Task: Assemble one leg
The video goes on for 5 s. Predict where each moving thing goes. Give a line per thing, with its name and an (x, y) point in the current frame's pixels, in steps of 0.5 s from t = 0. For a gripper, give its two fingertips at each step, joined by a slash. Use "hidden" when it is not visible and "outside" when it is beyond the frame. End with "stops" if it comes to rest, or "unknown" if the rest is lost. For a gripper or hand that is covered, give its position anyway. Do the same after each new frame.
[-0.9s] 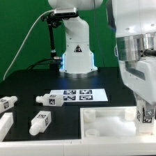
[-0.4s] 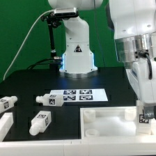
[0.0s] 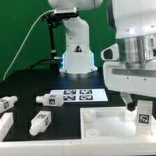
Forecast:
gripper: (134, 111)/outside (129, 113)/outside (137, 114)/(150, 115) (139, 112)/(148, 116) (143, 113)/(145, 117) (139, 110)/outside (133, 112)/outside (136, 114)/outside (137, 113)/(149, 116) (138, 111)/(142, 116) (131, 111)/(147, 117)

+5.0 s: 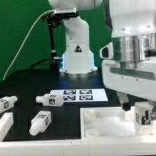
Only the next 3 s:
gripper: (131, 111)/(147, 117) (127, 111)/(155, 115) (131, 112)/outside (137, 112)/(151, 113) (139, 110)/(149, 114) (145, 110)/(146, 116) (144, 110)/(144, 117)

